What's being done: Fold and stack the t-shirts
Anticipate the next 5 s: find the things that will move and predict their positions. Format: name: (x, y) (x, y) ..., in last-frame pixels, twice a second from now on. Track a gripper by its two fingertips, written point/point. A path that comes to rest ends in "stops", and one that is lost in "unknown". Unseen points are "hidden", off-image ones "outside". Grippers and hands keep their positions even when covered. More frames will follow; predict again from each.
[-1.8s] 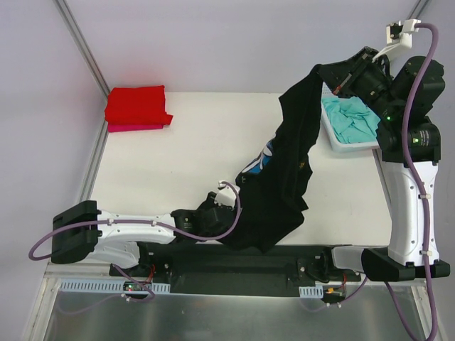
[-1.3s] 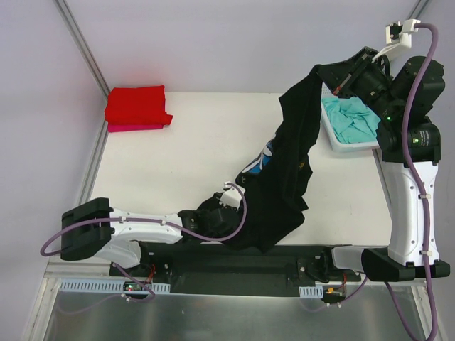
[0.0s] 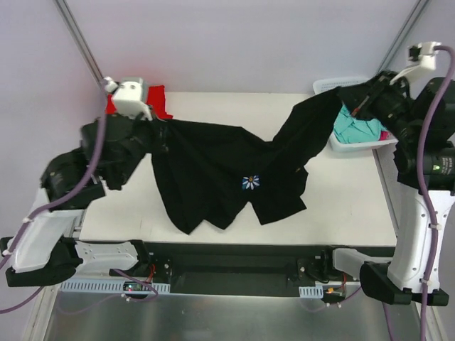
black t-shirt with daisy print: (240, 163) (264, 133) (263, 139) (252, 154) (240, 169) (234, 157) (251, 136) (242, 145) (222, 163) (215, 184) (211, 201)
robot's left gripper: (164, 121)/(166, 121) (118, 125)/(119, 125) (143, 123)/(144, 123) (144, 130)/(145, 130) (144, 123)/(145, 123) (134, 106)/(135, 106) (107, 77)/(108, 77) (104, 99)/(105, 99) (103, 102)/(104, 102) (141, 129)/(142, 129) (152, 148)/(153, 148)
robot's right gripper: (339, 89)/(339, 89) (372, 27)/(372, 27) (370, 39)/(370, 39) (338, 108)/(338, 108) (318, 106)/(318, 106) (321, 79)/(321, 79) (357, 59)/(357, 59) (337, 93)/(337, 93) (355, 89)/(355, 89) (266, 139)/(266, 139) (231, 186)/(231, 186)

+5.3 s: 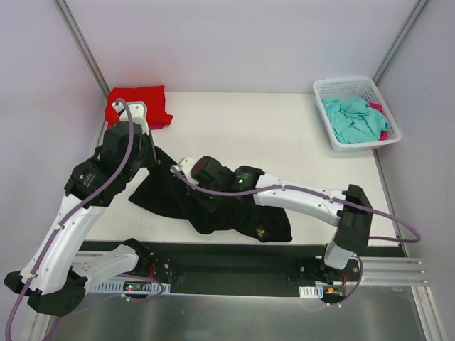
robot's right gripper: (201, 202)/(201, 202) (193, 193)/(195, 189) (199, 186)/(202, 182) (202, 191)/(207, 185) (203, 193)/(209, 187) (208, 195)/(213, 189) (204, 195)/(209, 189) (205, 196)/(209, 190) (204, 196)/(209, 190) (200, 198)/(204, 192) (202, 193)/(202, 193)

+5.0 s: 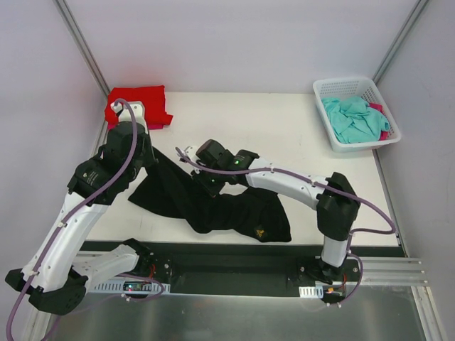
black t-shirt with daisy print: (207, 203) (232, 167) (226, 164) (230, 163) (259, 211) (244, 189) (257, 125) (267, 103) (268, 168) (249, 172) (271, 96)
robot's left gripper: (148, 146)/(149, 146) (145, 123)/(146, 123) (94, 130)/(95, 129) (119, 142)/(120, 142) (62, 171)/(62, 171) (92, 132)/(93, 132) (158, 65)/(159, 65) (110, 84)/(111, 84) (75, 112)/(76, 112) (120, 61)/(121, 61) (168, 43)/(168, 43)
robot's right gripper: (204, 192)/(204, 192) (279, 82)/(279, 82) (312, 77)/(312, 77) (325, 89)/(325, 89) (355, 147)/(355, 147) (345, 52)/(345, 52) (343, 6)/(343, 6) (361, 19)/(361, 19) (366, 83)/(366, 83) (359, 15)/(359, 15) (355, 1)/(355, 1)

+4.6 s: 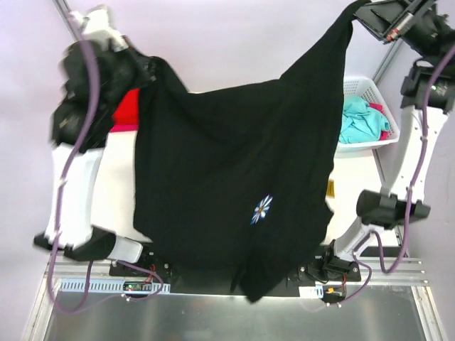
black t-shirt with daisy print: (242, 165) (271, 87) (218, 124) (236, 162) (252, 147) (266, 94) (275, 56) (262, 109) (249, 161) (266, 89) (262, 88)
robot's left gripper: (151, 58)/(152, 58) (157, 40)/(158, 39) (164, 144)/(164, 144) (159, 169)/(160, 168) (159, 163)/(160, 163) (188, 63)/(189, 63) (130, 64)/(131, 63) (96, 107)/(97, 107) (153, 72)/(154, 72) (183, 44)/(184, 44) (183, 135)/(184, 135)
robot's right gripper: (352, 8)/(352, 8) outside (294, 142)/(294, 142) (295, 185)/(295, 185) (299, 177)/(299, 177) (319, 42)/(319, 42) (367, 12)/(367, 12) (371, 118)/(371, 118) (351, 38)/(351, 38) (353, 7)/(353, 7) (294, 136)/(294, 136)

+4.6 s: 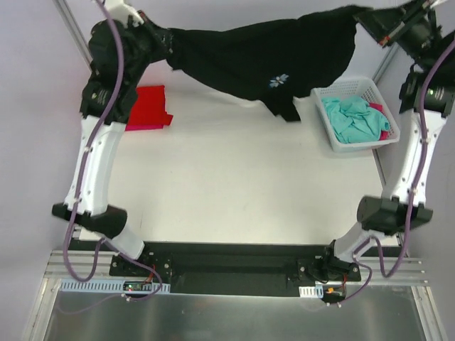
black t-shirt with daisy print: (274, 57) (258, 99) (243, 141) (239, 160) (239, 170) (239, 173) stops
robot's left gripper: (171, 31)/(172, 31) (182, 183)/(183, 183) (165, 189)/(166, 188) (163, 199)/(163, 199) (155, 214)/(160, 212) (154, 182)/(170, 173) (172, 170)/(188, 163) (194, 155)/(197, 154) (191, 167)/(192, 166) (192, 181)/(192, 181) (193, 182)/(194, 182)
robot's right gripper: (355, 13)/(355, 13) (279, 184)/(279, 184) (289, 206)/(289, 206) (287, 219)/(287, 219) (292, 238)/(302, 240) (287, 188)/(304, 192) (284, 161)/(295, 165) (276, 150)/(276, 150) (282, 170)/(282, 170) (282, 197)/(282, 197) (281, 218)/(281, 218)

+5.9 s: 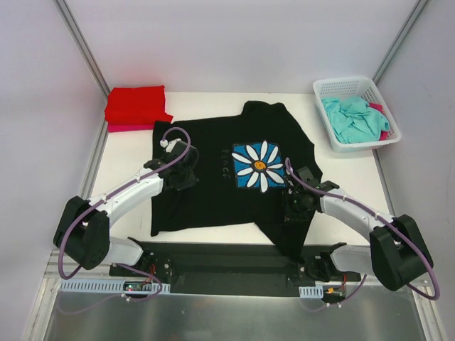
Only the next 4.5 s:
robot's right gripper: (281, 223)/(283, 223) (277, 225)/(280, 226) (275, 225)/(277, 225) (275, 227)/(275, 227) (271, 236)/(271, 236) (270, 235)/(279, 233) (272, 229)/(278, 228) (272, 226)/(273, 226) (274, 226)/(274, 226) (275, 230)/(276, 229)

